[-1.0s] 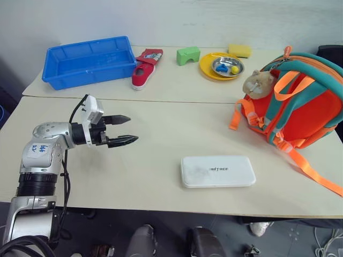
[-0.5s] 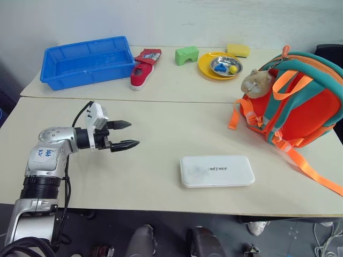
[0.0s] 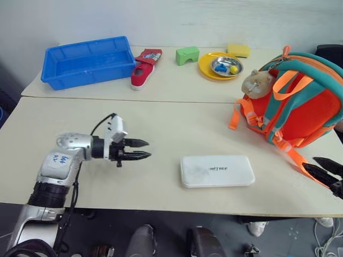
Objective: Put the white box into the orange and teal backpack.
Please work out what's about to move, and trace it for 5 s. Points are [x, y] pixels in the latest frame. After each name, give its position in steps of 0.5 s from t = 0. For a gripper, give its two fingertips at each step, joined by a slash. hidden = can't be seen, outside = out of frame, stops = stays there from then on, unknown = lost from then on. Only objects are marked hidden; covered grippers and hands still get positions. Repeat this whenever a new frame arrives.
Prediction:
white box: [218, 171] [216, 171] [210, 170] [202, 168] [200, 165] [197, 162] [187, 149] [168, 126] [150, 102] [155, 88] [163, 71]
orange and teal backpack: [296, 100] [296, 100] [296, 100] [296, 100] [296, 100] [296, 100] [295, 98] [293, 96] [290, 93] [262, 117] [256, 124]
beige plush keychain: [258, 85] [258, 85] [258, 85] [258, 85] [258, 85] [258, 85] [256, 83] [251, 78] [247, 74] [215, 113] [213, 123]
left gripper: [152, 155]/[149, 144] [166, 161]/[163, 157] [168, 167]/[166, 168] [153, 170]/[152, 171] [167, 165]/[166, 166] [181, 159]/[179, 161] [178, 146]/[176, 149] [159, 124]/[158, 127] [140, 102]/[139, 105] [146, 91]/[145, 94] [148, 77]/[147, 80]
right gripper: [302, 163]/[313, 157] [268, 165]/[272, 164] [244, 166]/[244, 168] [237, 170]/[238, 173] [234, 170]/[235, 172] [232, 169]/[233, 171] [233, 157]/[235, 158] [240, 126]/[245, 125] [247, 94]/[255, 92] [234, 138]/[243, 129] [241, 150]/[250, 140]

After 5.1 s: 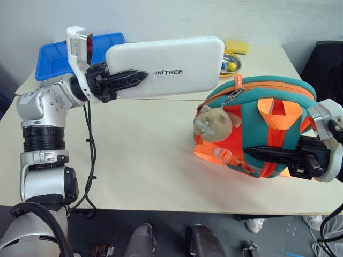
white box: [165, 67] [181, 68] [195, 72] [197, 82] [199, 85] [232, 108] [248, 118] hidden hidden hidden hidden
orange and teal backpack: [256, 124] [261, 125] [267, 127] [271, 127] [272, 124] [268, 129] [256, 128] [255, 127] [259, 129] [262, 130] [263, 128]
beige plush keychain: [214, 124] [217, 123] [220, 123] [225, 124] [227, 123] [219, 130] [209, 124] [205, 120] [207, 117] [199, 110] [185, 126]
left gripper: [148, 74]/[147, 77] [163, 73]/[161, 75] [176, 77]/[174, 77] [180, 87]/[179, 85] [184, 90]/[184, 86] [218, 113]/[220, 108] [219, 120]/[222, 112] [188, 117]/[191, 100] [201, 115]/[202, 100] [202, 109]/[200, 97] [186, 125]/[184, 115]
right gripper: [244, 150]/[252, 141] [247, 152]/[255, 143] [249, 149]/[258, 140] [252, 142]/[260, 134] [255, 139]/[263, 132] [243, 146]/[252, 138] [230, 142]/[239, 134] [231, 148]/[241, 139] [231, 149]/[241, 141] [236, 150]/[246, 142] [250, 147]/[259, 139]

